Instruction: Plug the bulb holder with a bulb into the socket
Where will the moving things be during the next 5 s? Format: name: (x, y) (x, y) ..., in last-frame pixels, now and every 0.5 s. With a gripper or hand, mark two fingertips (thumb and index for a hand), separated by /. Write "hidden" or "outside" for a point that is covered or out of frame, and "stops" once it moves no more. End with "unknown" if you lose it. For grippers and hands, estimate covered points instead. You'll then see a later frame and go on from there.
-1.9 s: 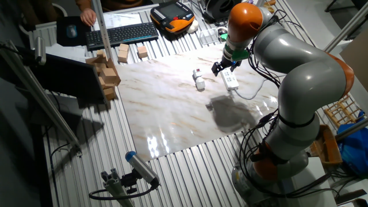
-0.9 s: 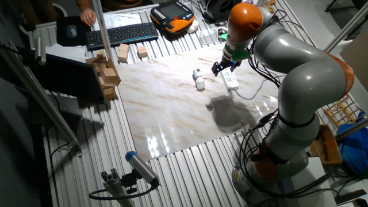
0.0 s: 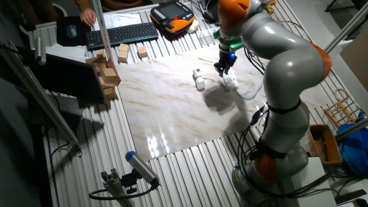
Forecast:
gripper: (220, 76)/(225, 73) (222, 75)/(223, 75) (223, 75)/(223, 75) (223, 75)/(223, 75) (222, 75)/(222, 75) (221, 75)/(222, 75) (207, 73)/(212, 72) (201, 72)/(208, 71) stops

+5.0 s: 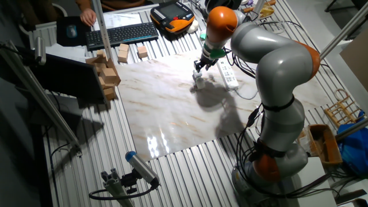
white bulb holder with bulb: (199, 80) (199, 80) (199, 80) (199, 80) (199, 80) (199, 80) (199, 80) (201, 79) (203, 78) (206, 78) (208, 79)

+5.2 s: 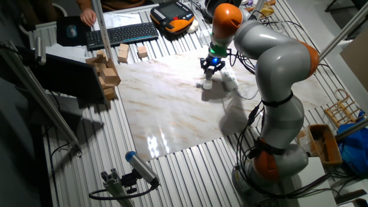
white bulb holder with bulb: (208, 79) (209, 80) (211, 78) (211, 78) (211, 78) (210, 77) (212, 76) (216, 76) (221, 76) (223, 76) (224, 76)
gripper: (205, 72)/(212, 74) (207, 72)/(214, 74) (210, 70)/(217, 73) (212, 71)/(218, 75) (213, 71)/(218, 76) (213, 71)/(218, 76) (214, 71)/(217, 76) (222, 71)/(225, 77) (227, 72)/(230, 77) (230, 71)/(233, 77) (230, 72)/(233, 78)

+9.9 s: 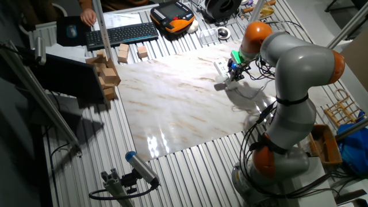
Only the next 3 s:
human hand: (95, 21)/(93, 25) (95, 21)/(93, 25) (95, 21)/(93, 25) (95, 21)/(93, 25) (95, 21)/(93, 25) (97, 20)/(94, 24) (137, 20)/(137, 26)
gripper: (228, 74)/(232, 80) (227, 72)/(230, 79) (222, 70)/(227, 77) (218, 74)/(221, 78) (219, 75)/(219, 75) stops

